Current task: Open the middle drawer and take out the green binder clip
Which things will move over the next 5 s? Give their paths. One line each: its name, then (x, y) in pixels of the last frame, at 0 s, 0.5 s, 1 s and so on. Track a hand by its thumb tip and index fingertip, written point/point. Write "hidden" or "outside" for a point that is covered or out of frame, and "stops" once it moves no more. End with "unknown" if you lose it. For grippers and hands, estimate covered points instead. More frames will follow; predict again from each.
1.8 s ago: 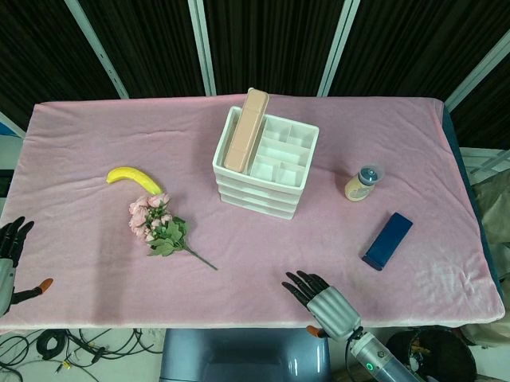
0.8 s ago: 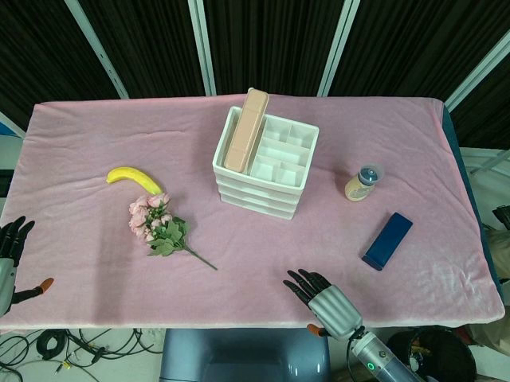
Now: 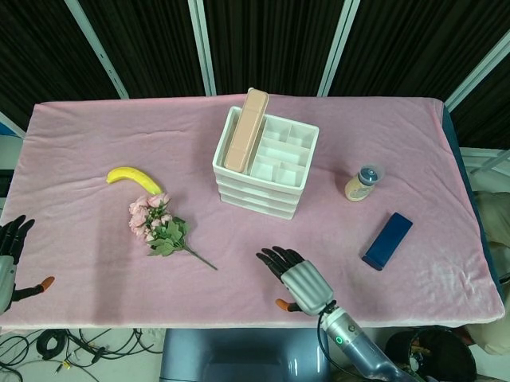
right robot hand: (277, 301)/(257, 254) (241, 263)/(233, 224) (226, 236)/(226, 201) (233, 229)/(238, 194) (240, 224)/(249, 189) (240, 222)/(248, 189) (237, 217)/(245, 187) (233, 216)/(242, 188) (230, 225)/(238, 196) (229, 239)/(234, 206) (231, 248)/(232, 210)

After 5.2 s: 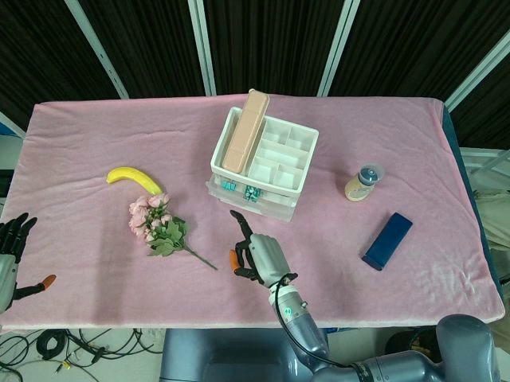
translucent middle drawer: (257, 182) (257, 182) (257, 185) (252, 195) (248, 202) stops
green patterned binder clip: (253, 193) (253, 193) (252, 195) (247, 206) (242, 213) (244, 210) (244, 210) (243, 211) (243, 211) (243, 211) hidden
turquoise binder clip: (229, 185) (229, 185) (228, 187) (223, 199) (218, 208) stops
right robot hand: (232, 251)/(231, 211) (255, 230)/(254, 192) (258, 227)/(253, 204) (253, 237)/(246, 218) (249, 247)/(241, 226) (240, 255)/(237, 212) (233, 244)/(222, 193) (238, 220)/(222, 181) (247, 208)/(233, 187) (246, 211)/(233, 197) (241, 216)/(227, 206)

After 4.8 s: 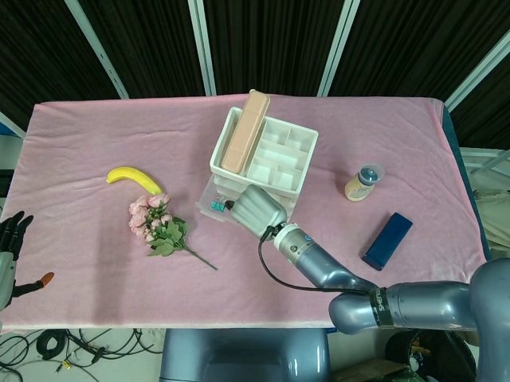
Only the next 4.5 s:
translucent middle drawer: (249, 199) (249, 200) (249, 207) stops
green patterned binder clip: hidden hidden hidden hidden hidden hidden (354, 220) (346, 246) (339, 266) (332, 265)
turquoise binder clip: (218, 205) (218, 206) (218, 212) (218, 218) stops
right robot hand: (241, 216)/(227, 205) (241, 216)/(228, 206) (239, 220)/(229, 211) (237, 220)/(228, 212) (237, 217)/(229, 208) (280, 198)/(270, 188) (354, 219)/(346, 205) (347, 244)/(339, 231) (342, 265)/(331, 250) (341, 267)/(325, 244)

